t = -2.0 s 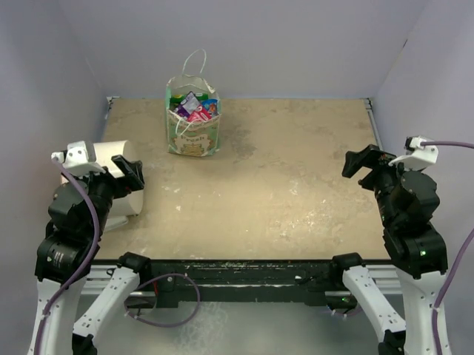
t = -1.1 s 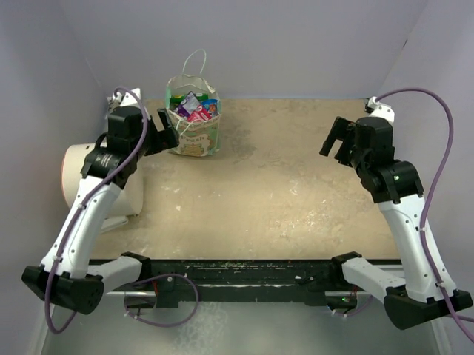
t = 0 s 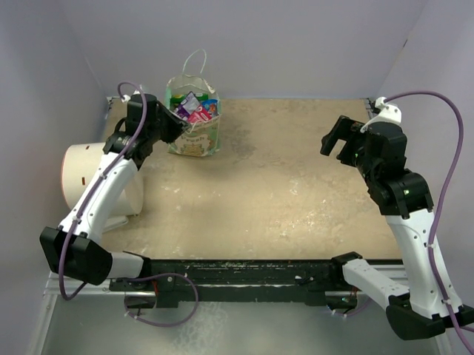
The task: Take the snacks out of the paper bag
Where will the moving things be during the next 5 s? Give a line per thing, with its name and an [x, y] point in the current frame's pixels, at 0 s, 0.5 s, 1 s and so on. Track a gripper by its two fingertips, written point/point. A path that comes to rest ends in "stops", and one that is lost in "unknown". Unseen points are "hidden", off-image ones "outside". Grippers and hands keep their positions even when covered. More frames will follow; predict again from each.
green paper bag: [193, 118] [193, 127] [190, 144] [187, 159] [187, 165] [190, 168] [211, 180] [221, 183] stops
purple snack packet: [188, 106] [186, 119] [183, 139] [180, 155] [180, 160] [186, 162] [210, 174] [221, 177] stops
red snack packet: [199, 118] [196, 132] [192, 155] [186, 172] [182, 178] [180, 181] [194, 188] [204, 190] stops
green and yellow snack packet: [189, 101] [191, 113] [191, 131] [190, 147] [191, 152] [198, 155] [226, 168] [237, 172] stops
robot's left gripper: [189, 124]/[189, 124] [185, 143]/[185, 143] [175, 168]/[175, 168] [162, 194]/[162, 194] [156, 193]/[156, 193] [154, 183]/[154, 183] [161, 167]/[161, 167] [159, 178]/[176, 167] [169, 199]/[182, 181] [181, 179]/[185, 172] [178, 174]/[178, 174]
robot's right gripper: [325, 138]/[355, 146] [312, 138]/[339, 146] [298, 143]/[324, 146] [250, 127]/[270, 130] [200, 111]/[211, 113] [217, 121]/[217, 121] [251, 151]/[251, 151] [259, 158]/[259, 158] stops

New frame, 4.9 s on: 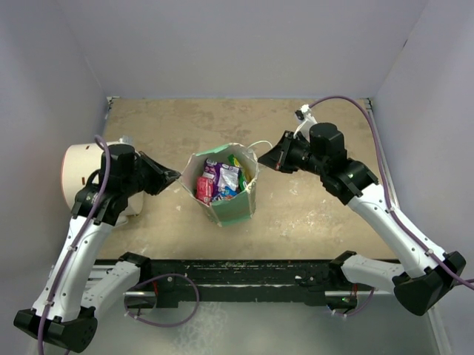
green paper bag: [221, 183] [221, 183] [221, 183] [221, 183] [221, 183] [222, 183] [224, 180] [219, 171] [208, 171] stops
purple snack packet: [221, 177] [221, 177] [221, 177] [221, 177] [221, 177] [223, 177] [226, 172] [224, 164] [215, 167] [216, 172] [219, 174]
red snack packet: [204, 190] [204, 190] [204, 190] [204, 190] [204, 190] [205, 189] [208, 180] [205, 164] [197, 162] [199, 163] [201, 165]
green and yellow snack packet: [237, 172] [237, 172] [237, 172] [237, 172] [237, 172] [238, 171] [242, 168] [243, 163] [231, 176] [229, 184] [232, 185]
robot's left gripper: [178, 173]/[178, 173] [176, 174]/[178, 172] [185, 174]/[188, 170] [191, 173]/[195, 165] [201, 168]/[207, 160] [208, 166]/[212, 162] [205, 145]/[205, 145] [177, 119]/[177, 119] [172, 118]/[172, 118] [195, 121]/[195, 121] [199, 126]/[199, 126]
robot's right gripper: [260, 158]/[260, 158] [262, 158]/[262, 158] [262, 159]/[262, 159] [262, 159]/[262, 159] [262, 158]/[262, 158] [262, 158]/[262, 158] [262, 157]/[262, 157] [241, 147]/[241, 147] [225, 162]/[225, 162] [237, 185]/[240, 184] [247, 165]/[265, 158]

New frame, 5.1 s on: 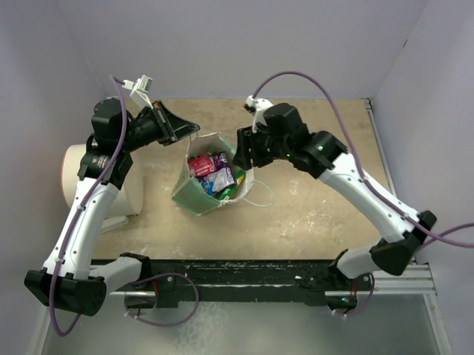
purple snack packet: [219, 174] [220, 174] [223, 175] [223, 172] [227, 160] [232, 148] [263, 140] [299, 144] [335, 149] [336, 151] hidden
robot's left gripper: [199, 126]/[199, 126] [198, 125]/[198, 125] [198, 128]/[198, 128] [199, 130]/[199, 130] [197, 130]/[197, 130] [194, 128]/[194, 128] [192, 128]/[192, 128] [191, 127]/[191, 127] [190, 132]/[190, 132] [194, 143]/[194, 143] [196, 146]/[196, 146]
robot's right gripper: [234, 162]/[247, 156] [222, 172]/[231, 170] [221, 178]/[233, 175] [223, 178]/[223, 178] [224, 167]/[224, 167] [237, 148]/[237, 148] [300, 119]/[300, 119] [336, 129]/[336, 129] [329, 159]/[339, 166] [306, 157]/[323, 166] [271, 173]/[287, 174]

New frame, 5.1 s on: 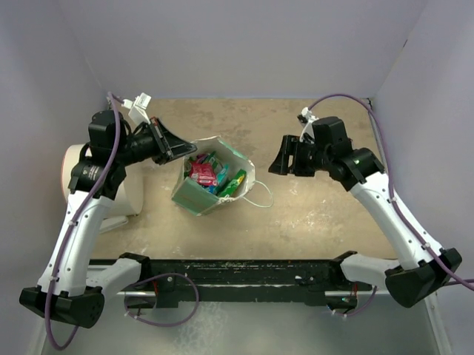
teal Fox's candy packet: [221, 177] [220, 178] [220, 179] [218, 180] [217, 178] [218, 176] [220, 175] [220, 178] [219, 180] [218, 177] [220, 165]
red snack packet: [203, 174] [202, 173] [201, 172] [201, 172] [199, 170] [201, 174] [204, 182] [205, 183] stops
robot's left gripper: [196, 147]/[196, 147] [194, 145]/[194, 145] [197, 146]/[197, 146] [200, 146]/[200, 146] [200, 146]/[200, 146] [191, 138]/[191, 138] [190, 136]/[190, 136] [193, 135]/[193, 135] [195, 137]/[195, 137] stops
robot's right gripper: [271, 168]/[287, 170] [222, 166]/[236, 166] [222, 167]/[233, 168] [219, 173]/[229, 175] [218, 171]/[218, 171] [214, 153]/[214, 153] [221, 132]/[221, 132] [217, 160]/[233, 162] [217, 168]/[231, 172] [221, 166]/[221, 166] [218, 149]/[218, 149]

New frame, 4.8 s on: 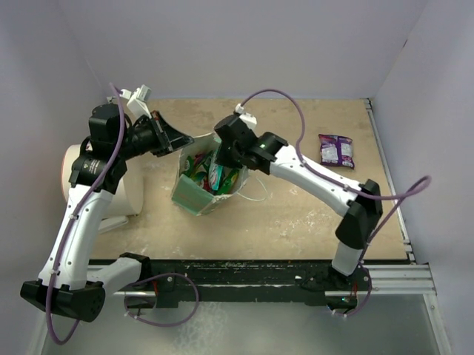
green paper bag: [208, 174] [208, 173] [206, 173] [207, 174] [207, 172] [205, 172] [205, 172] [201, 172] [196, 172] [191, 172] [190, 177]
teal Fox's candy packet: [216, 171] [226, 155] [283, 117] [325, 132] [343, 132] [337, 147] [336, 150] stops
green and white snack packet: [203, 169] [203, 170] [205, 170] [206, 170] [206, 170] [205, 170] [205, 170] [202, 169] [197, 168] [193, 167] [195, 176]
red snack packet: [206, 184] [210, 185] [212, 184] [213, 184] [213, 184] [211, 183] [211, 183] [202, 176] [191, 168] [181, 159] hidden
green and yellow snack packet: [229, 181] [226, 182] [226, 180] [227, 181] [227, 181] [226, 180] [226, 180] [221, 178] [215, 175] [209, 173] [207, 180]
robot's left gripper: [193, 139]/[193, 139] [191, 139]/[191, 139] [189, 136]/[189, 136] [188, 133]/[188, 133] [192, 125]/[192, 125] [193, 126]/[193, 126] [192, 126]/[192, 126] [188, 128]/[188, 128] [183, 122]/[183, 122] [173, 109]/[173, 109] [201, 141]/[201, 141]
robot's right gripper: [218, 160]/[218, 160] [224, 142]/[224, 142] [285, 100]/[285, 100] [338, 125]/[338, 125] [352, 122]/[352, 122] [347, 150]/[347, 150] [345, 157]/[347, 164] [352, 152]/[361, 165] [282, 149]/[294, 153] [259, 148]/[271, 151] [249, 166]/[261, 166]

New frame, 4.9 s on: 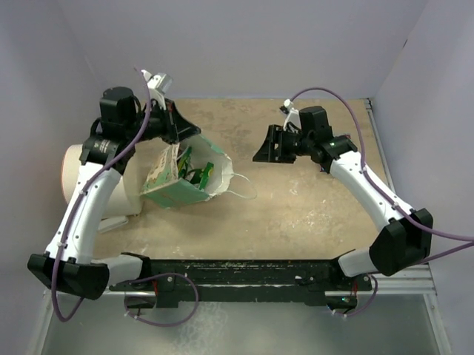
green paper bag: [188, 174] [194, 185] [193, 186] [192, 186] [190, 182] [187, 178] [185, 175] [188, 176] [192, 178] stops
green and white snack packet: [192, 174] [204, 182] [204, 183] [206, 183] [202, 177] [198, 170] [194, 163] [226, 149] [260, 134] [300, 129] [323, 135]
red snack packet: hidden [195, 187] [195, 187] [196, 186] [191, 182] [185, 178] [180, 175] [185, 173] [191, 172] [194, 172] [197, 172]
green and yellow snack packet: [205, 177] [214, 188] [215, 189] [215, 189] [203, 183] [189, 177] [176, 171] [188, 174] [200, 178] [204, 180] [206, 180]
robot's left gripper: [200, 129]/[200, 129] [201, 144]/[201, 144] [200, 143]/[200, 143] [198, 141]/[198, 141] [198, 146]/[198, 146] [182, 152]/[182, 152] [175, 150]/[175, 150] [174, 147]/[174, 147] stops
robot's right gripper: [253, 159]/[265, 160] [229, 174]/[240, 173] [216, 192]/[224, 195] [214, 192]/[223, 198] [202, 185]/[208, 190] [204, 178]/[204, 179] [198, 163]/[198, 163] [201, 160]/[201, 160] [250, 141]/[250, 141] [329, 127]/[329, 127] [355, 133]/[355, 134]

